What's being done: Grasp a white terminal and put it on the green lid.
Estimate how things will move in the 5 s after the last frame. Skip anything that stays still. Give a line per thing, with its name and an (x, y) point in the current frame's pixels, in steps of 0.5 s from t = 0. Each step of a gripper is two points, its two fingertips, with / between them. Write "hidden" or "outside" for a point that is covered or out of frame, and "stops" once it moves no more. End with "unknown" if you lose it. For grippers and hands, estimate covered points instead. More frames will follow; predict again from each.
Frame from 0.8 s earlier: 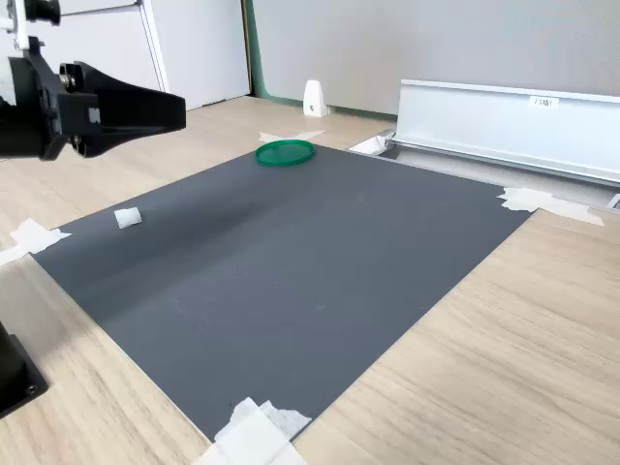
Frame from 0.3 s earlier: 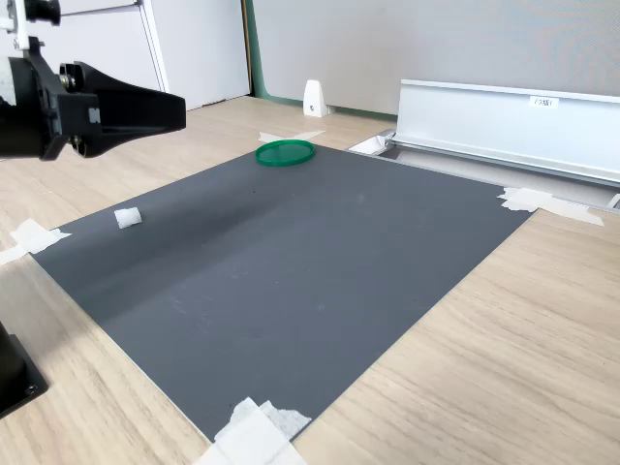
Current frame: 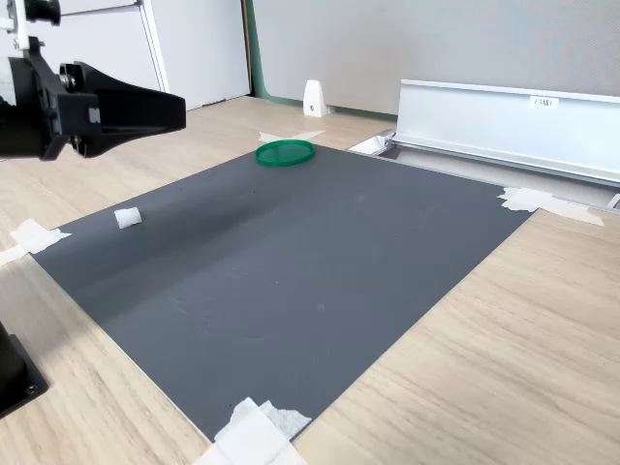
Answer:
gripper: (175, 111)/(175, 111) (175, 111)/(175, 111) (173, 108)/(173, 108) (168, 101)/(168, 101) (147, 166)/(147, 166) (74, 164)/(115, 174) (47, 179)/(117, 187) (72, 192)/(133, 194) (90, 202)/(144, 206) (100, 216)/(151, 218) (113, 217)/(143, 218)

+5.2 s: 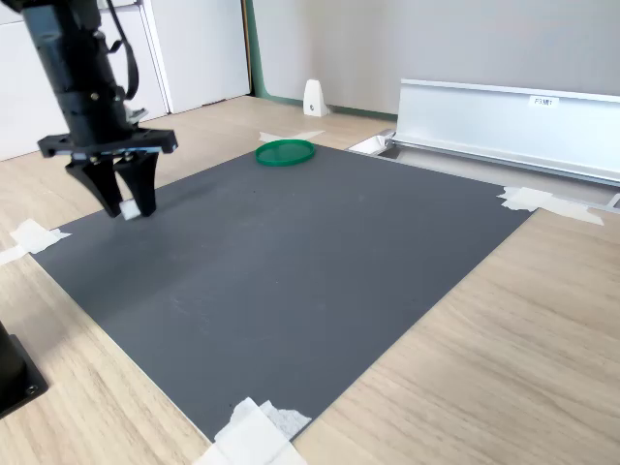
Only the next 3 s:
white terminal block: (132, 208) (232, 139) (276, 140) (281, 148) stops
gripper: (120, 208)/(149, 209) (218, 133)/(246, 132) (267, 142)/(293, 141) (266, 147)/(293, 146) (266, 148)/(309, 145) (258, 63)/(294, 62) outside

